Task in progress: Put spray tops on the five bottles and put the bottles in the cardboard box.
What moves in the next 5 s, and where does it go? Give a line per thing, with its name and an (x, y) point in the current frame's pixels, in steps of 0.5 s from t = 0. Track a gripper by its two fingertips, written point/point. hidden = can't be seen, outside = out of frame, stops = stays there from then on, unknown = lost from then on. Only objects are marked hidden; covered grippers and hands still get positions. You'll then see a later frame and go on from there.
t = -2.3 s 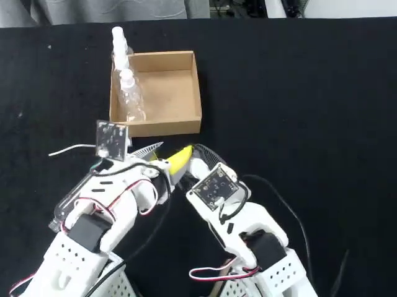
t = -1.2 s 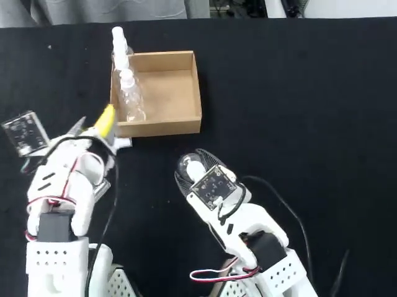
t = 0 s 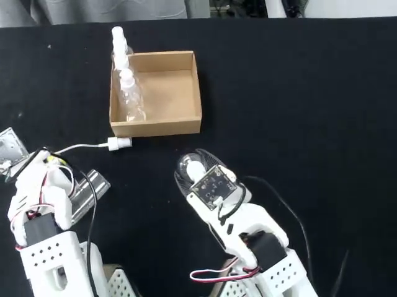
clear bottle with white spray top: (191, 167) (195, 162) (198, 156) (189, 142) (176, 126) hidden hidden hidden hidden (171, 64) (171, 64)
right gripper: (175, 171)/(196, 149) (178, 166)/(200, 143) (181, 161)/(204, 137) (173, 148)/(197, 126) (163, 132)/(185, 113) (164, 111)/(186, 95) (165, 90)/(186, 77) (166, 69)/(186, 59) (162, 67)/(183, 57) (162, 68)/(183, 59) (162, 69)/(183, 61)

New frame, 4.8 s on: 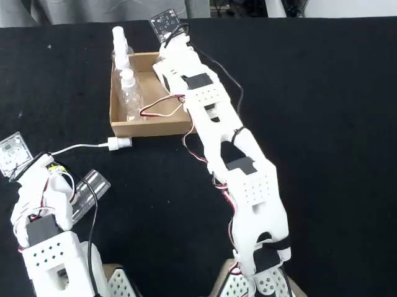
left gripper: (48, 160)/(56, 165) (48, 160)/(56, 165) (48, 160)/(56, 165) (48, 160)/(56, 165) (48, 160)/(56, 165) (39, 162)/(48, 167) (19, 180)/(26, 183) (1, 198)/(7, 198) outside outside outside
right gripper: (161, 69)/(182, 61) (162, 69)/(184, 61) (163, 70)/(186, 61) (164, 71)/(188, 61) (164, 72)/(191, 63) (167, 72)/(195, 63) (171, 72)/(199, 62) (167, 77)/(196, 65) (133, 108)/(156, 88) (96, 161)/(106, 137) (83, 200)/(78, 174)

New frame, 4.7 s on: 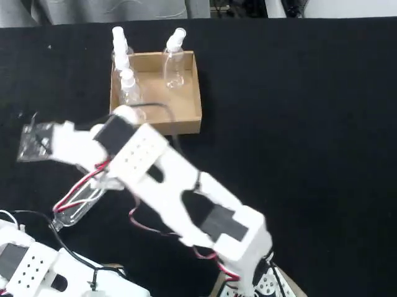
clear plastic bottle: (81, 199) (81, 199) (81, 199) (81, 199) (81, 199) (77, 201) (78, 195) (80, 188) (84, 183) (118, 173) (159, 179)
right gripper: (85, 181)/(90, 156) (82, 213)/(69, 186) (85, 214)/(70, 187) (86, 213)/(70, 187) (86, 212)/(71, 188) (84, 210)/(73, 189) (84, 204)/(77, 184) (84, 198)/(82, 176) (87, 194)/(89, 172) (119, 184)/(125, 164) (157, 190)/(167, 170)

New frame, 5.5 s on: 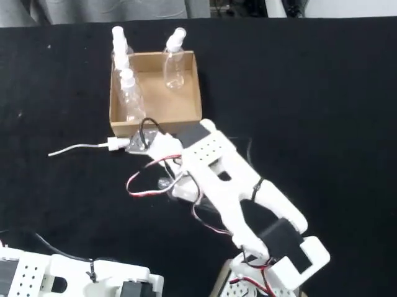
clear plastic bottle: (189, 195) (192, 200) (193, 204) (193, 207) (192, 207) (196, 191) (224, 164) (237, 153) (249, 143) (257, 137) (261, 135)
left gripper: outside outside outside outside outside outside (7, 194)/(12, 197) (42, 174)/(48, 182) (73, 158)/(80, 171) (91, 157)/(96, 174) (101, 149)/(105, 170)
right gripper: (187, 205)/(197, 186) (190, 210)/(200, 191) (190, 215)/(201, 195) (189, 217)/(201, 198) (188, 216)/(201, 198) (189, 200)/(206, 184) (213, 171)/(234, 159) (226, 159)/(248, 150) (237, 148)/(261, 142) (245, 141)/(269, 136) (249, 140)/(273, 135)

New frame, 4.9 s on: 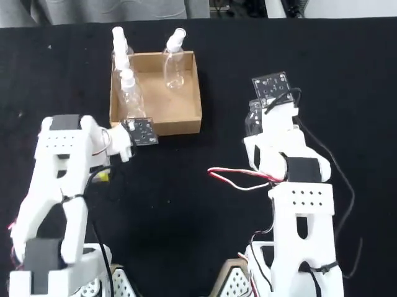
clear plastic bottle: (261, 135) (261, 135) (261, 135) (261, 135) (261, 135) (261, 135) (259, 135) (257, 135) (257, 134) (257, 134) (244, 138)
white spray top with tube: hidden hidden hidden (107, 145) (107, 145) (112, 161) (110, 166) (107, 171) (110, 166) (124, 152) (121, 134)
left gripper: (100, 151)/(104, 171) (107, 144)/(110, 163) (112, 139)/(115, 157) (111, 135)/(115, 151) (112, 137)/(115, 151) (117, 156)/(120, 166) (116, 160)/(119, 170) (114, 163)/(118, 173) (120, 155)/(128, 162) (130, 137)/(138, 143) (118, 119)/(128, 119)
right gripper: (249, 140)/(273, 135) (249, 140)/(273, 135) (249, 140)/(273, 135) (249, 140)/(273, 135) (249, 140)/(273, 135) (249, 140)/(273, 135) (246, 140)/(271, 135) (244, 140)/(269, 135) (243, 140)/(269, 135) (241, 142)/(269, 136) (229, 148)/(255, 139)

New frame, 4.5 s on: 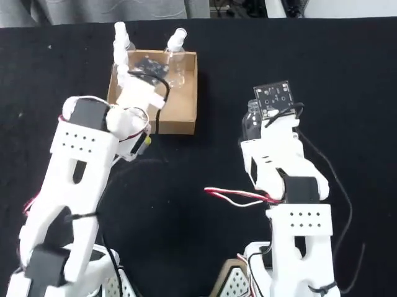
clear plastic bottle: (257, 134) (244, 138) (231, 141) (216, 148) (201, 160) (191, 167) (190, 167) stops
white spray top with tube: (124, 152) (121, 134) (110, 119) (91, 111) (83, 110) (81, 112) (85, 115) (90, 119) (97, 123) (108, 128) (135, 139)
left gripper: (130, 137)/(138, 143) (118, 119)/(128, 119) (100, 104)/(110, 98) (80, 99)/(89, 90) (72, 101)/(80, 91) (69, 103)/(78, 94) (74, 107)/(84, 99) (79, 110)/(90, 104) (87, 114)/(98, 108) (97, 119)/(109, 112) (123, 127)/(137, 122)
right gripper: (241, 142)/(269, 136) (229, 148)/(255, 139) (215, 153)/(242, 141) (202, 158)/(227, 143) (191, 168)/(212, 147) (184, 174)/(202, 149) (182, 177)/(199, 150) (180, 180)/(197, 151) stops

